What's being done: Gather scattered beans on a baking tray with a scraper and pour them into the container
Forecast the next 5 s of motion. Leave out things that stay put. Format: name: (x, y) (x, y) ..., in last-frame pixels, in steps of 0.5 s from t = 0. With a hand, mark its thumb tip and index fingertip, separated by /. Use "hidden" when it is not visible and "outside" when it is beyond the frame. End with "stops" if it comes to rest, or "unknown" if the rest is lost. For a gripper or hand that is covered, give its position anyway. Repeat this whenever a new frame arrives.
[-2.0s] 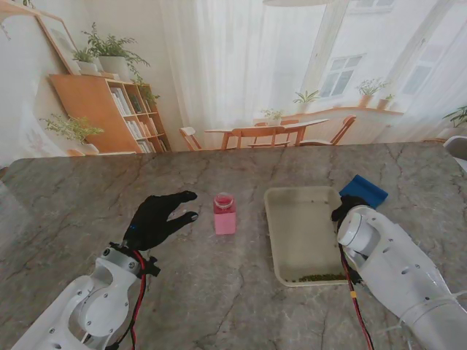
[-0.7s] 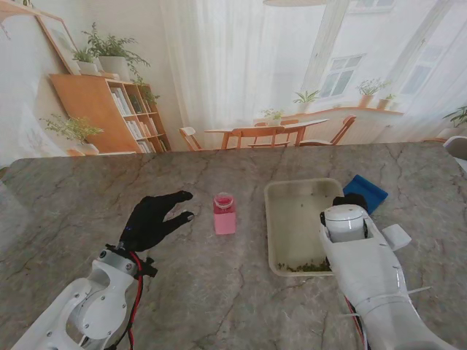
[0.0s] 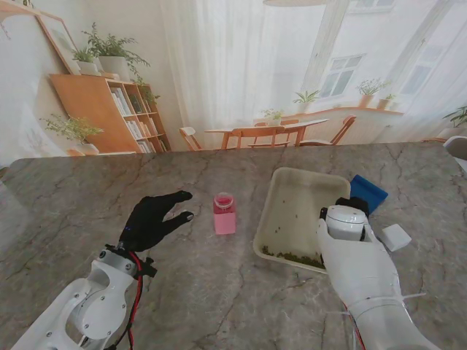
beige baking tray: (303, 219) (304, 208) (300, 189) (291, 163) (283, 138) (267, 126) (248, 117) (238, 114) (233, 113) (230, 113) (226, 113)
green beans: (298, 258) (298, 247) (296, 229) (291, 206) (286, 183) (273, 174) (258, 168) (251, 166) (249, 166) (247, 166) (243, 167)
left robot hand: (193, 216)/(191, 196) (190, 215)/(188, 196) (188, 209)/(187, 190) (188, 198)/(187, 180) (188, 187)/(187, 170) (195, 181)/(195, 163) (203, 177)/(205, 158) (207, 177)/(209, 159) (210, 178)/(212, 160) (212, 178)/(215, 161) (214, 179)/(218, 162)
right robot hand: (336, 203)/(350, 199) (339, 191)/(353, 187) (334, 169)/(348, 164) (324, 141)/(337, 133) (314, 112)/(327, 102) (296, 101)/(309, 86) (276, 93)/(288, 73) (263, 89)/(275, 66) (257, 86)/(266, 62) (251, 85)/(261, 60) (246, 83)/(253, 57)

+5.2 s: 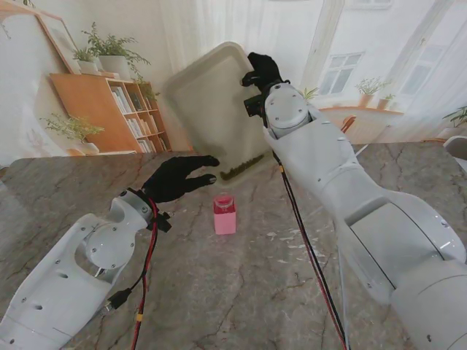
beige baking tray: (224, 114) (221, 115) (217, 116) (214, 119) (213, 122) (211, 124) (210, 123) (207, 122) (204, 122) (201, 122) (199, 123)
green beans: (241, 168) (240, 169) (238, 172) (236, 175) (236, 177) (235, 178) (232, 178) (228, 180) stops
right robot hand: (243, 82)/(250, 56) (239, 82)/(244, 55) (233, 82)/(237, 54) (230, 84)/(234, 56) (228, 87)/(230, 59) (226, 88)/(228, 60) (225, 86)/(227, 59) (221, 85)/(223, 57) (218, 85)/(219, 56) (214, 85)/(214, 56) (212, 86)/(212, 57)

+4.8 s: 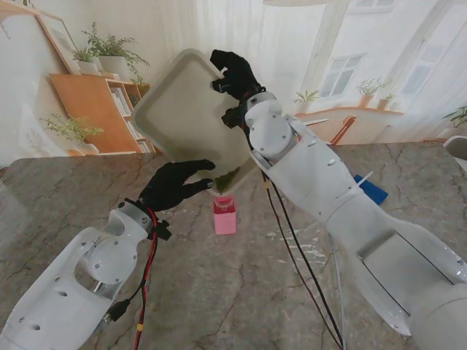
beige baking tray: (200, 122) (198, 124) (198, 125) (197, 125) (195, 126) (193, 127) (192, 127) (191, 128) (190, 130) stops
right robot hand: (212, 85)/(212, 56) (211, 86)/(210, 57) (209, 87)/(208, 58) (207, 87)/(205, 58) (204, 88)/(202, 58) (201, 89)/(198, 60) (199, 89)/(196, 61) (197, 90)/(193, 63) (196, 91)/(191, 64) (194, 93)/(189, 67) (192, 94)/(186, 69)

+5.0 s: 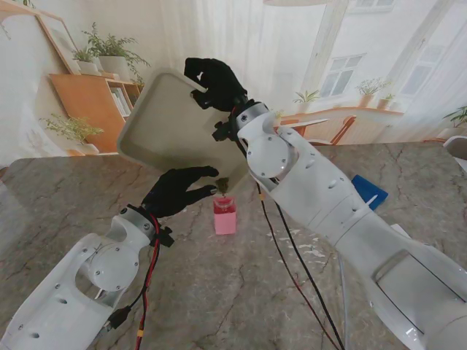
beige baking tray: (189, 133) (186, 135) (185, 137) (185, 138) (186, 135) (210, 126) (241, 116) (279, 145) (304, 184) (306, 214) (300, 229)
left robot hand: (216, 190)/(218, 173) (216, 191)/(218, 174) (215, 192)/(217, 175) (215, 192)/(217, 175) (214, 190)/(216, 173) (206, 187)/(207, 169) (198, 184)/(197, 167) (196, 190)/(196, 174) (196, 197)/(196, 180) (196, 201)/(195, 184) (197, 205)/(196, 188)
right robot hand: (192, 94)/(186, 69) (189, 97)/(182, 74) (188, 100)/(180, 79) (187, 101)/(180, 81) (188, 98)/(180, 78) (217, 89)/(212, 66) (252, 79)/(252, 51) (296, 109)/(300, 84) (323, 148)/(328, 126) (324, 180)/(331, 162) (320, 198)/(330, 183)

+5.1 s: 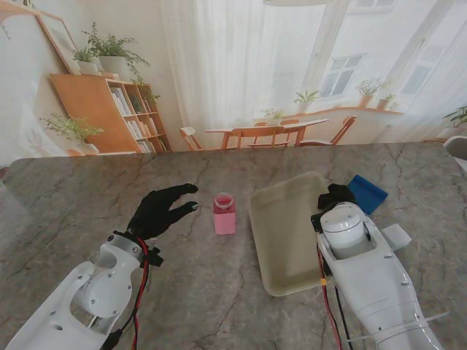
beige baking tray: (298, 233) (297, 238) (296, 244) stops
left robot hand: (198, 206)/(197, 189) (198, 207)/(198, 191) (199, 209)/(198, 192) (187, 208)/(184, 189) (180, 214)/(171, 193) (197, 216)/(186, 189) (214, 219)/(201, 187) (220, 227)/(212, 193) (225, 231)/(218, 197) (227, 228)/(220, 196) (228, 223)/(220, 194)
right robot hand: (320, 203)/(329, 188) (316, 205)/(326, 192) (312, 208)/(323, 196) (313, 184)/(325, 163) (284, 178)/(291, 159) (278, 191)/(285, 174) (274, 200)/(280, 185) (275, 199)/(282, 185) (276, 199)/(283, 187) stops

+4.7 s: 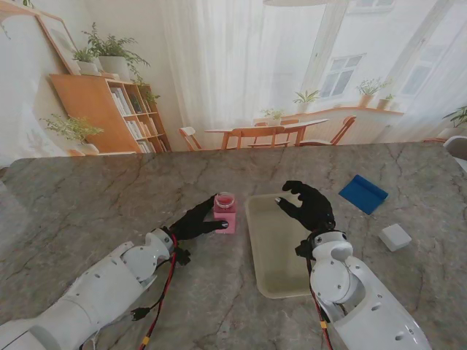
pink square bottle: (225, 214) (225, 214) (224, 211) (223, 208) (223, 205) (218, 207) (218, 209) (223, 211) (228, 212) stops
left robot hand: (228, 225)/(219, 195) (228, 222)/(220, 194) (228, 220)/(218, 192) (228, 218)/(216, 189) (228, 216)/(214, 186) (223, 219)/(211, 186) (222, 223)/(212, 187) (227, 225)/(218, 189) (231, 227)/(223, 190) stops
right robot hand: (277, 199)/(283, 188) (278, 200)/(284, 190) (280, 199)/(286, 189) (282, 199)/(289, 188) (285, 198)/(291, 187) (309, 205)/(313, 186) (339, 213)/(344, 188) (366, 227)/(372, 194) (375, 238)/(384, 206) (374, 242)/(379, 218) (377, 241)/(384, 223)

